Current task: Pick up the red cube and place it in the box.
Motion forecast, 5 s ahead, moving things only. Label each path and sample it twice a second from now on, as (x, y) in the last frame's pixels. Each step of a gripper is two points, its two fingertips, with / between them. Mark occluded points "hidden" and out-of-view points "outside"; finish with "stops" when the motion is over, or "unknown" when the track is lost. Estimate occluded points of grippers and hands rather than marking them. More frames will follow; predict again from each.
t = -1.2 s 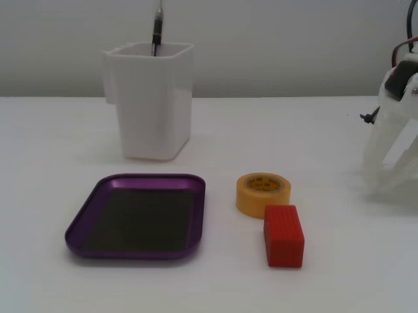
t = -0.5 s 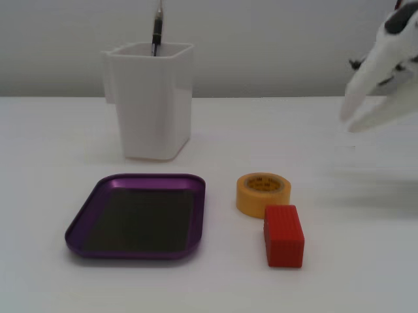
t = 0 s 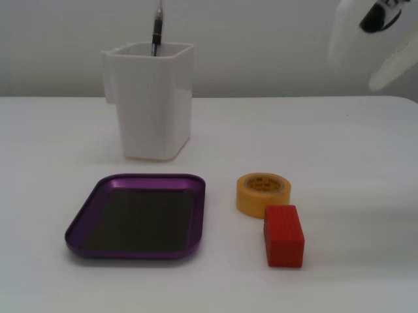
red block: (284, 235) (284, 235) (284, 235) (291, 237) (279, 145) (200, 94) (150, 133) (161, 177) (156, 185) (152, 190) (152, 190)
gripper: (358, 97)/(338, 85) (328, 220)/(278, 217) (312, 233)/(263, 232) (322, 246)/(290, 247) (275, 188)/(262, 186) (166, 39)/(156, 31) (154, 167)/(145, 163) (170, 187)/(162, 184) (172, 188)/(155, 182) (187, 46)/(155, 27) outside

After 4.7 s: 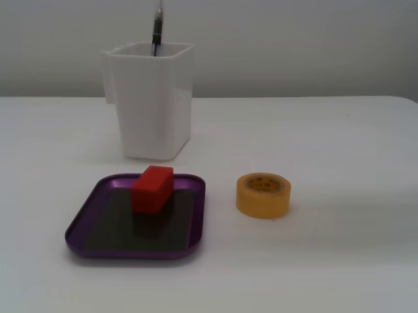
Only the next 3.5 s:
gripper: outside (383, 41)/(358, 21) (372, 170)/(351, 155) (381, 205)/(357, 193) (377, 202)/(352, 190) (376, 201)/(354, 191) (378, 199)/(377, 199) (378, 199)/(377, 199)

